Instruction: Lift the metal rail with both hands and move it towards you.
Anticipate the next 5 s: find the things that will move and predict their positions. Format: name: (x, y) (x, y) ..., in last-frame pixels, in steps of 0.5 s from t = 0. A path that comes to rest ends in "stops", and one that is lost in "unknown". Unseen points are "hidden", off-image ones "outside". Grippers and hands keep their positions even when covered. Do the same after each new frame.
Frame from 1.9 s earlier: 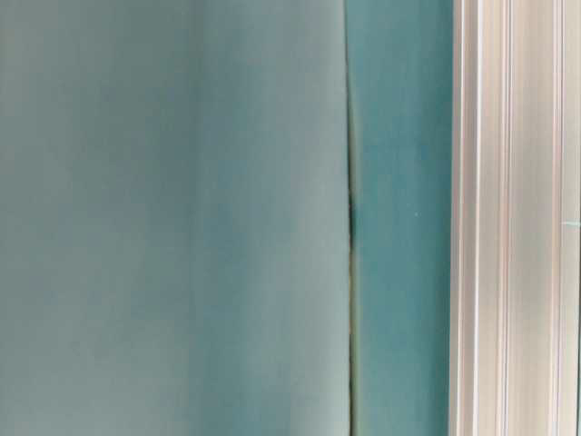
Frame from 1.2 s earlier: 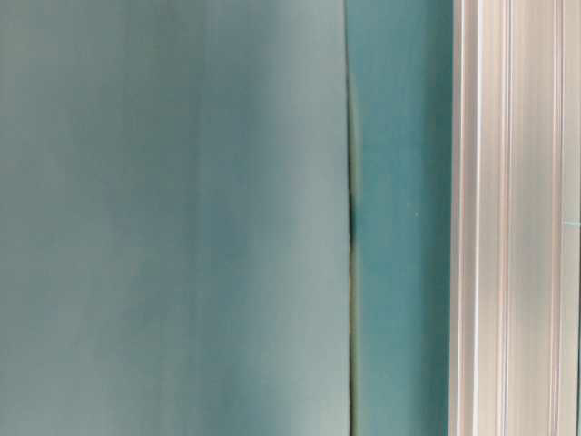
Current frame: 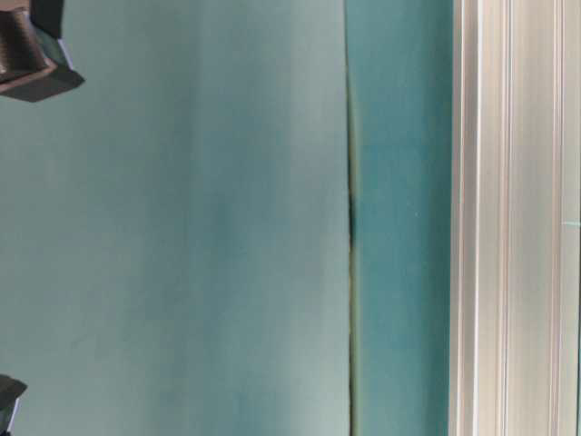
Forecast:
silver metal rail: (515, 220) (515, 220) (515, 220) (515, 220) (515, 220) (515, 220) (499, 219) (474, 218) (284, 218) (61, 218) hidden

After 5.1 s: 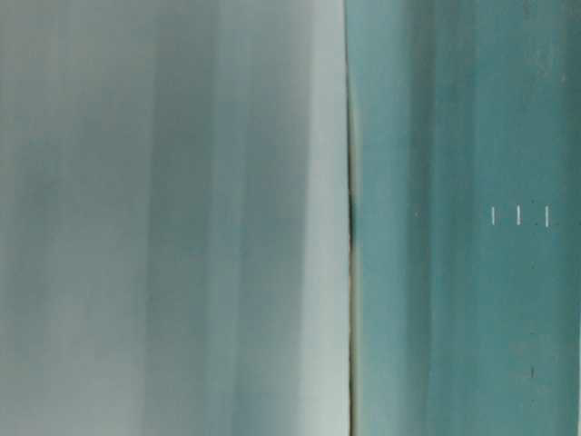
silver metal rail: hidden hidden hidden hidden (310, 210) (397, 213) (458, 217) (503, 219) (505, 220) (514, 220) (516, 220)

